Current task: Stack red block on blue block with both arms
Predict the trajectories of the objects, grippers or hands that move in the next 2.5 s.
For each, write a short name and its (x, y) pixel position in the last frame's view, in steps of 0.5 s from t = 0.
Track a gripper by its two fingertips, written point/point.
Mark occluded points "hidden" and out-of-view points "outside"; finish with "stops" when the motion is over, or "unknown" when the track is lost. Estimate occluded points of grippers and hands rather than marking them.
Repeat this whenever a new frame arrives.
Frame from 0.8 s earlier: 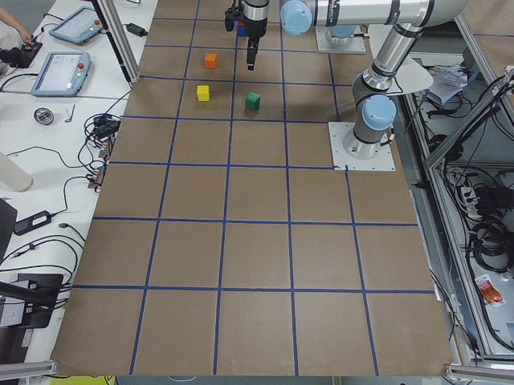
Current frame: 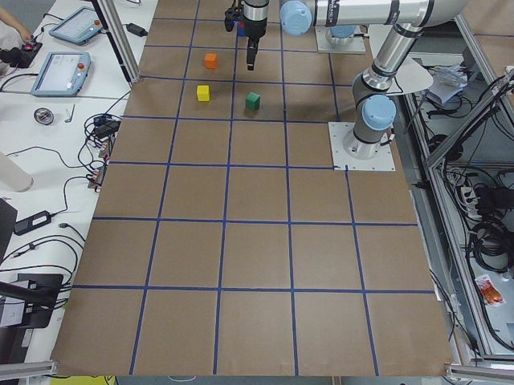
robot's right gripper: (246, 27)/(246, 21) (245, 26)/(246, 18) (244, 20)/(245, 10) (242, 4)/outside (244, 2)/outside outside

